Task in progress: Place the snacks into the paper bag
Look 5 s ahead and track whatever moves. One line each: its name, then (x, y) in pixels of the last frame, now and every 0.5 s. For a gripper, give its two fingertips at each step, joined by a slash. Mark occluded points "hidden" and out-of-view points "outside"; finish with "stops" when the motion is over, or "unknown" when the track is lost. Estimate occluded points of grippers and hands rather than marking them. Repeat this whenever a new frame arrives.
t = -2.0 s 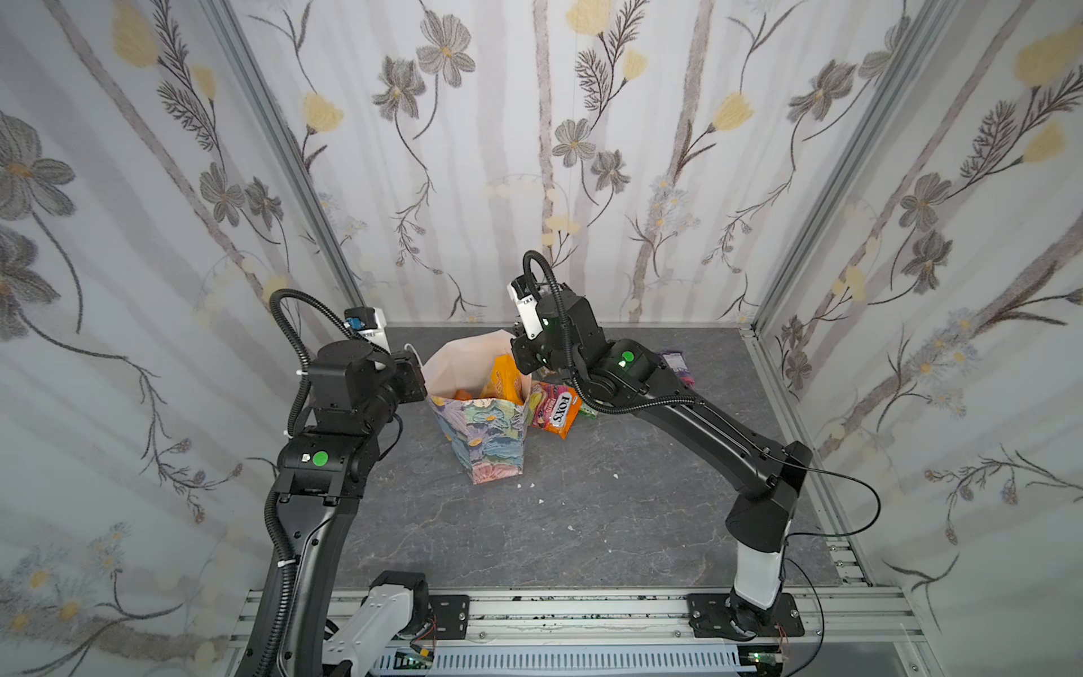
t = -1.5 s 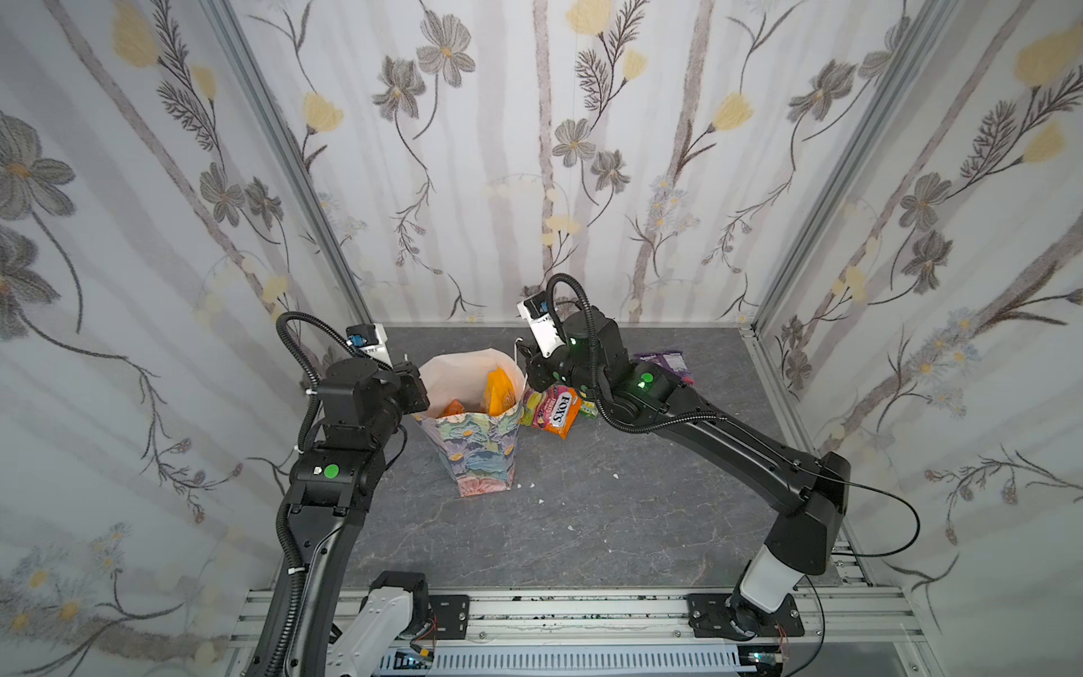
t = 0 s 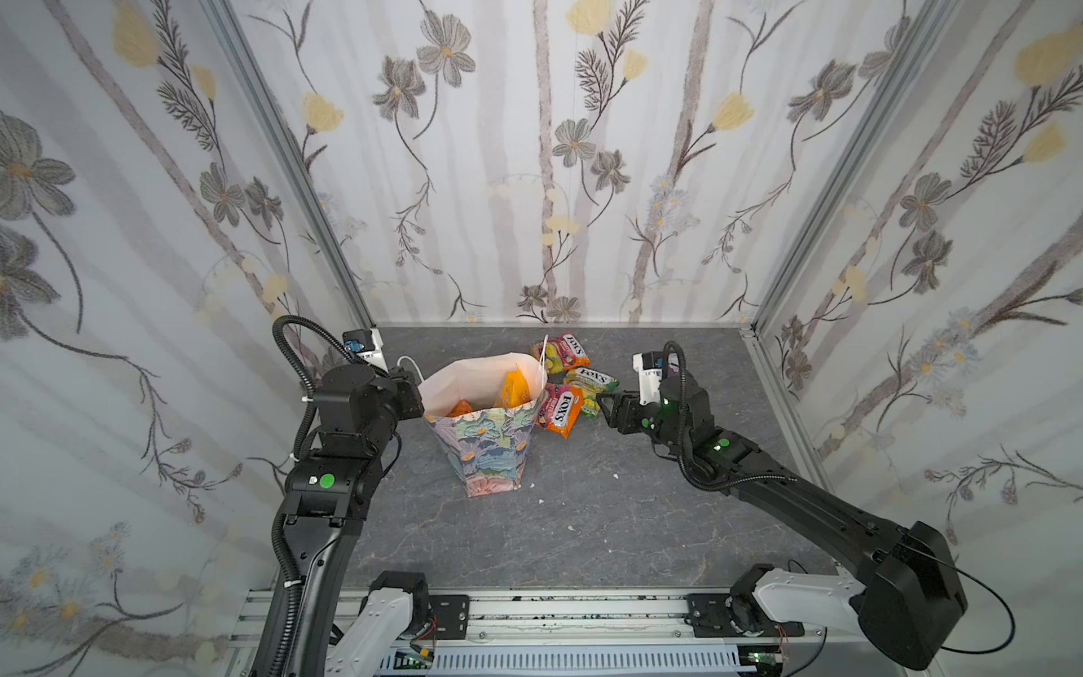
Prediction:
orange Fox's candy packet: (558, 410) (558, 410) (558, 410) (558, 410) (558, 410) (558, 410) (558, 410) (559, 408) (562, 403) (568, 389) (571, 373)
robot's right gripper: (596, 397)/(618, 395) (582, 422)/(601, 425) (570, 425)/(587, 430) (566, 419)/(581, 424) (562, 419)/(576, 425) (559, 418)/(572, 424) (560, 416)/(570, 421) (565, 418)/(565, 418) (565, 408)/(566, 408) (564, 389)/(564, 389) (566, 382)/(567, 382)

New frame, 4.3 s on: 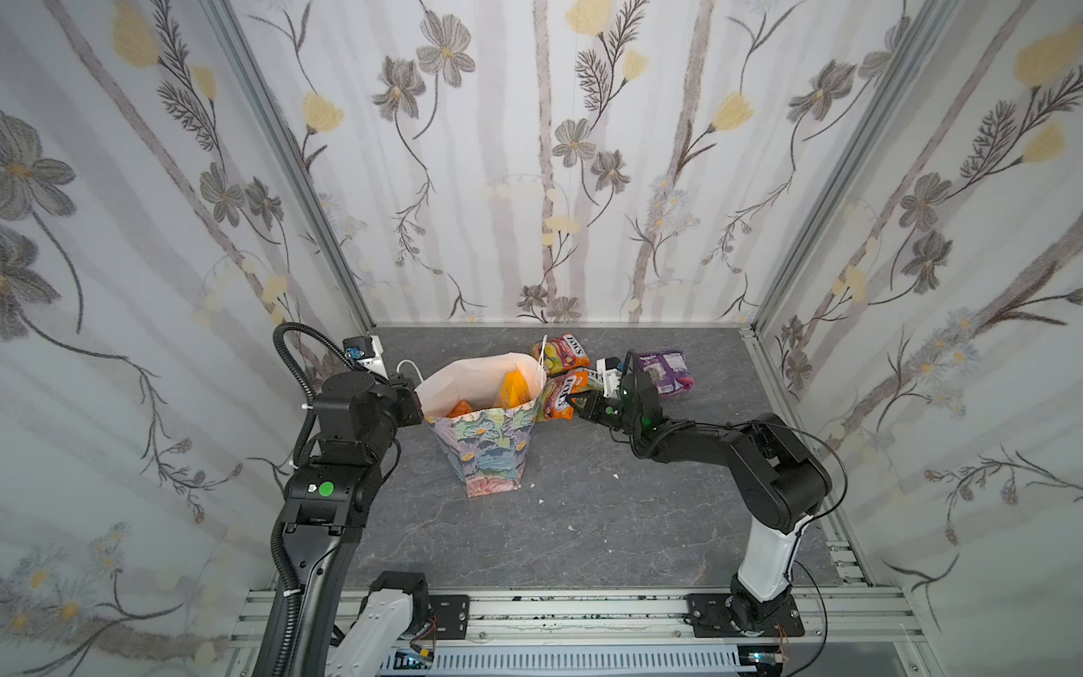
orange Fox's candy packet: (567, 394) (570, 378) (573, 362) (576, 332) (579, 297) (555, 292) (531, 289) (503, 328) (479, 360) (478, 370) (483, 376)
robot's right gripper: (566, 398)/(566, 398) (565, 384)/(565, 384) (569, 372)/(569, 372) (572, 347)/(572, 347) (574, 298)/(574, 298) (558, 280)/(558, 279) (523, 288)/(524, 288) (493, 333)/(493, 333) (482, 365)/(482, 365) (481, 377)/(481, 376) (485, 385)/(485, 384)

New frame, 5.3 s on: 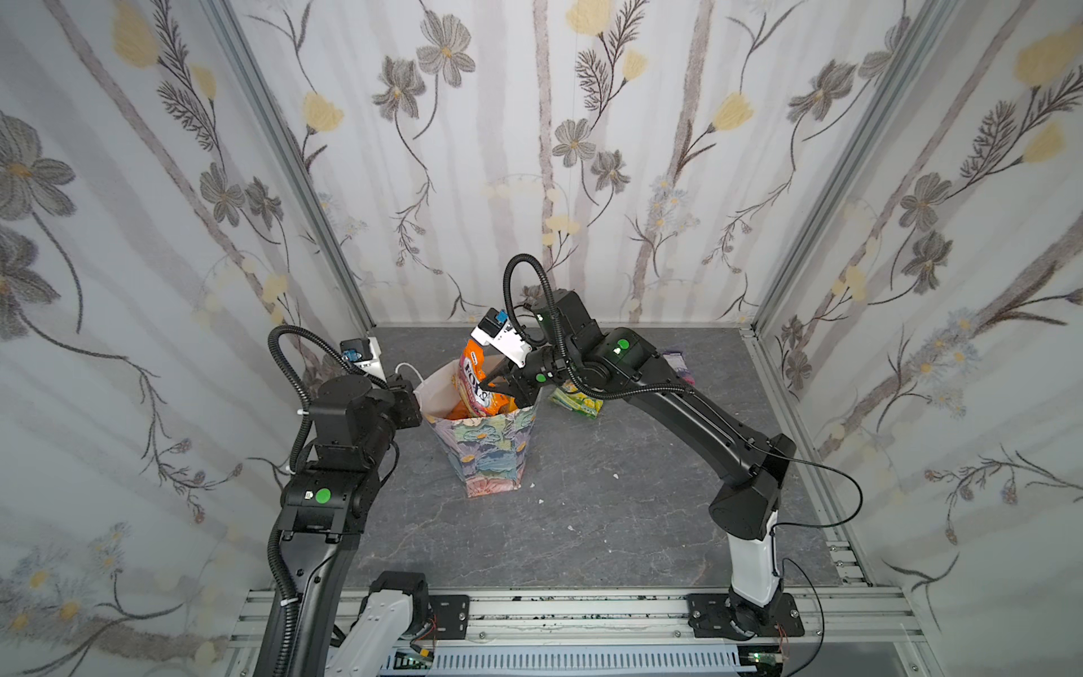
orange Fox's candy packet: (484, 379) (482, 378) (506, 395) stops
robot's right gripper: (482, 386)/(482, 386) (480, 383)/(480, 383) (492, 368)/(497, 364) (493, 359)/(502, 353) (496, 351)/(504, 345) (571, 329)/(584, 324) (611, 362)/(631, 360) (590, 412)/(611, 402) (585, 423)/(602, 409) stops

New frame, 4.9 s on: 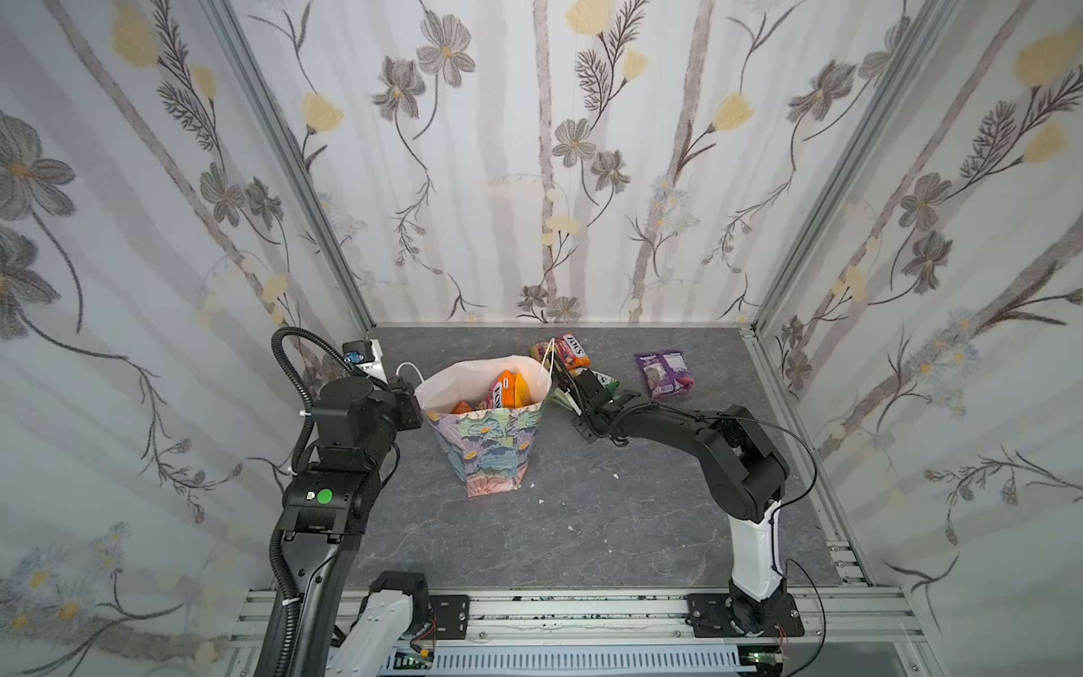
green Fox's candy packet: (585, 391) (585, 391) (585, 391) (583, 388) (579, 391) (575, 379) (584, 366) (582, 338) (580, 311) (554, 307) (506, 332)
robot's right gripper: (585, 424)/(598, 411) (585, 420)/(597, 409) (589, 417)/(591, 416) (591, 413)/(591, 413) (589, 403)/(589, 403) (594, 386)/(594, 386) (602, 369)/(602, 369) (614, 340)/(614, 340) (602, 317)/(602, 317) (580, 304)/(580, 304) (533, 317)/(534, 317)

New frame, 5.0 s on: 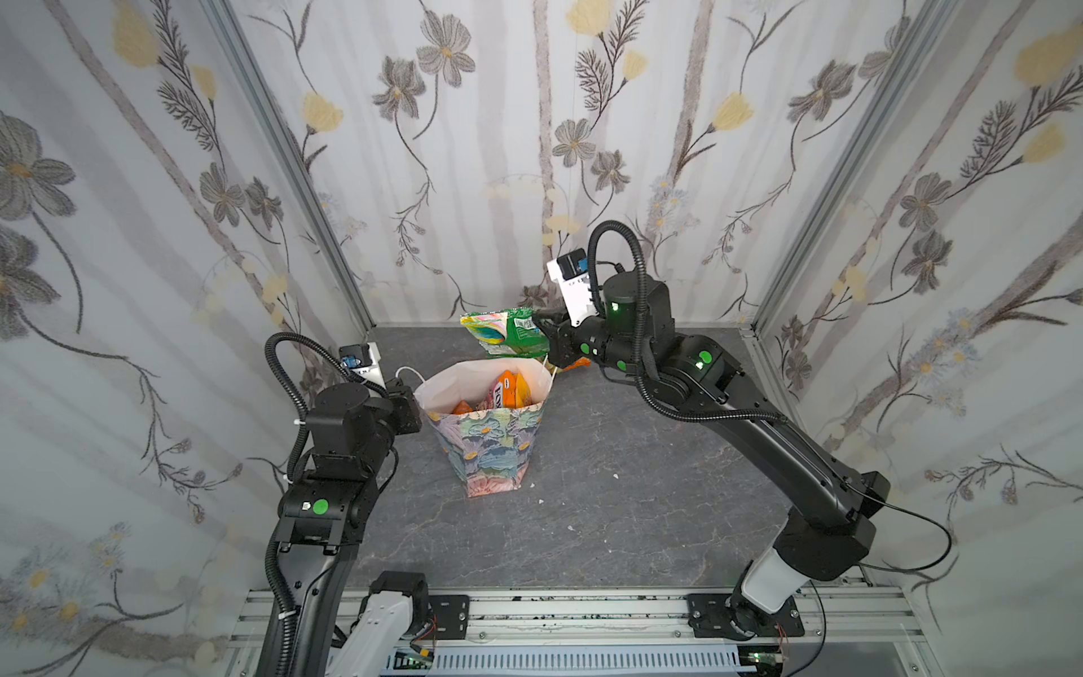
green Fox's candy packet: (506, 332) (492, 359) (487, 365) (483, 372) (485, 384) (487, 391) (468, 381) (470, 391) (474, 392) (480, 399) (482, 405)
robot's right gripper: (533, 317)/(534, 317) (515, 342)/(516, 342) (498, 347)/(499, 346) (493, 353)/(493, 353) (499, 365)/(499, 365) (494, 379)/(494, 379) (482, 368)/(483, 368) (484, 385)/(485, 385) (489, 389)/(489, 389) (485, 374)/(502, 365) (485, 379)/(500, 369)

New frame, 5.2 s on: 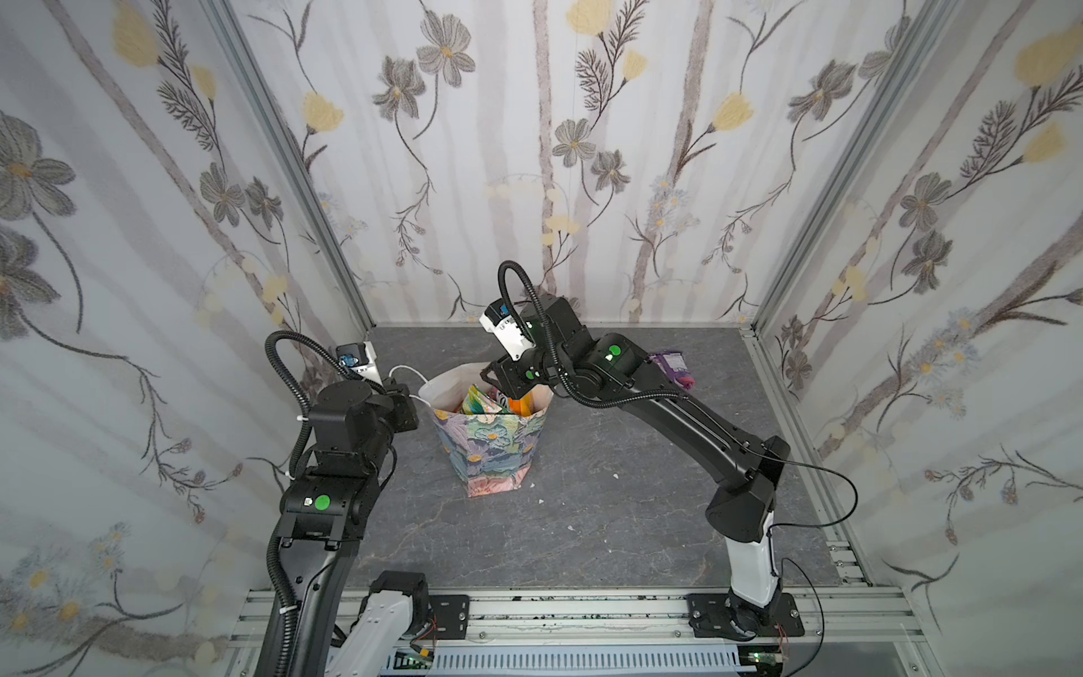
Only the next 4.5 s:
robot's right gripper: (483, 375)/(497, 365) (561, 354)/(580, 346) (660, 367)/(679, 373) (672, 396)/(685, 408) (664, 396)/(674, 410) (656, 387)/(667, 401) stops

